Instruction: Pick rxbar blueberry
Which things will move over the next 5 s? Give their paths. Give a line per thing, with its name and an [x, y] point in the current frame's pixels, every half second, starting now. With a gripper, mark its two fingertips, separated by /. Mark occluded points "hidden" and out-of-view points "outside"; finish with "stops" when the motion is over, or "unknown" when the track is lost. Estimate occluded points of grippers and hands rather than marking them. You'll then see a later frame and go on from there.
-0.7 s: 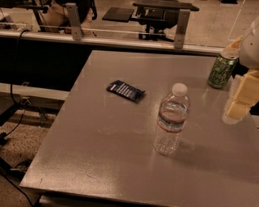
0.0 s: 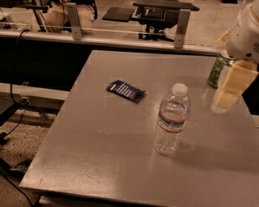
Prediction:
dark blue RXBAR snack bar: [125, 91] [125, 91] [125, 91] [125, 91] [125, 91] [125, 91] [125, 91] [125, 91] [125, 93] [124, 94] [121, 86]
robot gripper: [219, 110]/[214, 48] [197, 99]/[194, 45] [175, 87]/[174, 42] [155, 92]/[157, 51] [134, 97]/[140, 60] [124, 103]/[131, 71] [120, 106]/[128, 76] [119, 105]/[127, 80] [121, 102]/[125, 87] [122, 98]/[124, 90] [119, 90]/[122, 82]

